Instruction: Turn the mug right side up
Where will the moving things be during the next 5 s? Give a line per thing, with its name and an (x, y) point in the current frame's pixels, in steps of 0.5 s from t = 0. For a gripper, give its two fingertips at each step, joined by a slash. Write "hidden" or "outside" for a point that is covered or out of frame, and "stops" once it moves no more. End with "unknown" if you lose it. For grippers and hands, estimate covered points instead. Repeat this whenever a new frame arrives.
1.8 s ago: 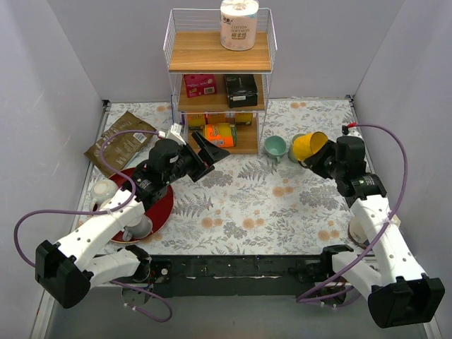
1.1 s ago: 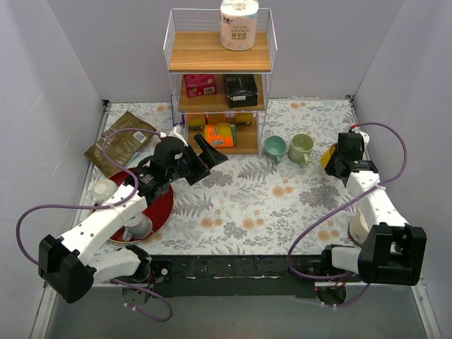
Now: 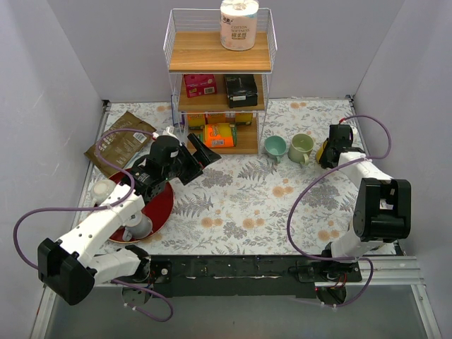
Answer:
white speckled mug: (105, 192) (105, 192) (105, 192) (105, 192) (105, 192) (106, 192) (108, 191) (111, 191) (115, 190) (118, 186) (137, 179)
robot's left gripper: (202, 171)/(219, 156) (183, 163)/(201, 145) (118, 177)/(134, 154) (80, 205)/(77, 179) (97, 212)/(88, 188) (99, 216)/(90, 195) (96, 213)/(89, 197) (97, 207)/(94, 198) (97, 196)/(96, 193) (101, 191)/(100, 188) (111, 168)/(110, 165)
robot's right gripper: (325, 163)/(328, 164) (323, 155)/(334, 160) (331, 141)/(344, 147) (315, 151)/(326, 157) (300, 156)/(310, 161) (296, 157)/(306, 161) stops

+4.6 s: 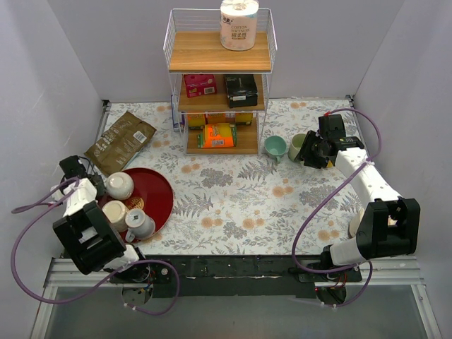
white speckled mug: (119, 186) (141, 177) (163, 168) (184, 162) (202, 172) (220, 183) (228, 189) (231, 189) (230, 186) (227, 189) (225, 191)
robot's left gripper: (103, 187)/(102, 184) (111, 160)/(111, 156) (136, 143)/(136, 139) (178, 144)/(178, 142) (216, 152)/(216, 152) (232, 170)/(232, 170) (245, 185)/(246, 185) (246, 183)/(248, 184) (245, 181)/(246, 182) (242, 185)/(244, 185) (239, 189)/(240, 190)
robot's right gripper: (296, 159)/(304, 163) (296, 159)/(304, 163) (289, 157)/(297, 161) (273, 150)/(280, 153) (254, 153)/(262, 155) (248, 149)/(255, 151) (242, 155)/(250, 158) (239, 164)/(250, 167) (238, 169)/(247, 172) (234, 172)/(243, 176) (232, 176)/(240, 181)

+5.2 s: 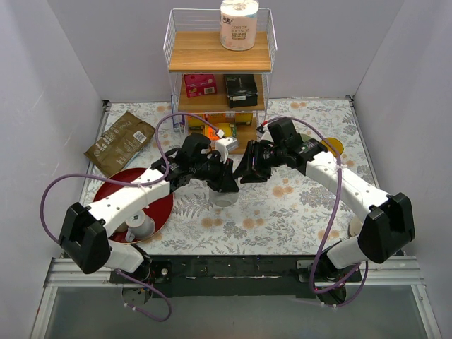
white speckled mug: (224, 191) (228, 189) (233, 186) (236, 183) (238, 180) (240, 177) (261, 182) (278, 176) (278, 180) (274, 182) (273, 185)
robot's left gripper: (238, 189)/(240, 190) (244, 185)/(245, 186) (246, 185)/(247, 187) (248, 181)/(249, 182) (248, 183)/(249, 184) (245, 177)/(253, 184) (233, 162)/(251, 173) (225, 164)/(245, 173) (223, 166)/(244, 175) (221, 166)/(242, 174) (219, 165)/(241, 172)
robot's right gripper: (231, 176)/(239, 181) (237, 163)/(244, 169) (242, 155)/(249, 161) (239, 167)/(247, 171) (241, 171)/(241, 171) (243, 170)/(245, 170) (266, 174)/(267, 174) (282, 174)/(284, 174) (281, 182)/(283, 182) (272, 189)/(277, 189) (272, 203)/(281, 202)

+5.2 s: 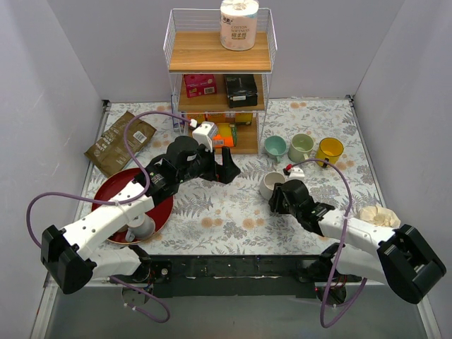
robot's left gripper: (217, 164)/(240, 170) (210, 166)/(234, 169) (192, 168)/(218, 164) (136, 192)/(156, 171) (98, 199)/(110, 174) (89, 215)/(91, 187) (101, 227)/(96, 201) (110, 240)/(104, 215) (106, 235)/(99, 210) (99, 229)/(92, 204) (100, 225)/(92, 201)
robot's right gripper: (270, 201)/(279, 201) (263, 194)/(278, 194) (265, 186)/(288, 187) (268, 168)/(290, 171) (264, 169)/(286, 171) (261, 170)/(281, 172) (255, 172)/(275, 175) (251, 180)/(271, 184) (249, 179)/(267, 183) (247, 182)/(266, 186) (247, 182)/(265, 187)

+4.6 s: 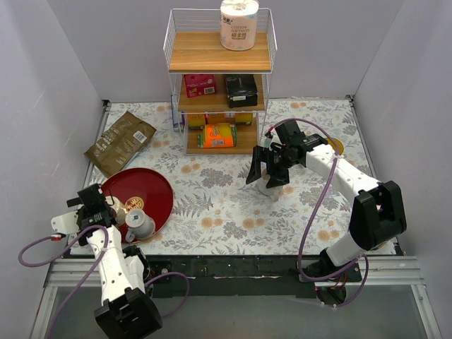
cream mug with dark handle: (114, 211) (114, 210) (114, 207) (116, 201) (117, 196) (121, 193) (117, 188) (117, 144) (166, 156) (225, 180) (247, 189)
robot's left gripper: (98, 227)/(90, 202) (99, 223)/(91, 199) (96, 218)/(88, 196) (94, 202)/(88, 184) (99, 200)/(95, 186) (105, 197)/(104, 194) (102, 190)/(101, 187) (96, 146)/(95, 143) (181, 119)/(182, 117) (233, 163)/(235, 163) (257, 179)/(260, 180)
robot's right gripper: (247, 182)/(266, 186) (247, 183)/(265, 187) (247, 184)/(265, 189) (247, 186)/(265, 190) (247, 189)/(265, 193) (247, 189)/(264, 193) (246, 188)/(264, 192) (244, 178)/(262, 182) (248, 155)/(267, 157) (253, 143)/(272, 148) (256, 159)/(273, 170)

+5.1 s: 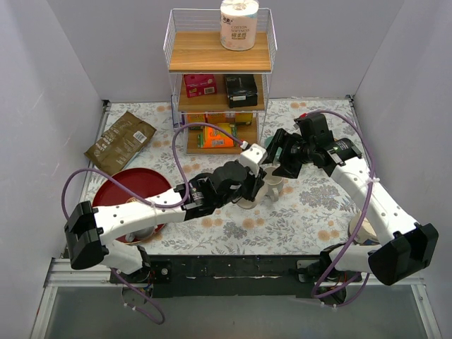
cream mug with dark handle: (251, 191) hidden (256, 178) (257, 178) hidden (286, 160) (296, 169) (306, 179) stops
robot's left gripper: (260, 179)/(263, 181) (266, 177)/(269, 179) (269, 173)/(271, 175) (268, 174)/(271, 176) (265, 173)/(286, 186) (237, 157)/(264, 166) (224, 155)/(250, 158) (222, 157)/(247, 158) (219, 155)/(244, 155) (217, 153)/(242, 153) (216, 152)/(240, 151)
robot's right gripper: (257, 162)/(272, 172) (260, 166)/(271, 175) (264, 170)/(267, 173) (265, 171)/(266, 172) (267, 166)/(268, 167) (297, 149)/(299, 150) (312, 174)/(314, 174) (312, 178)/(314, 178) (306, 180)/(308, 180) (299, 183)/(310, 185) (297, 192)/(312, 196)

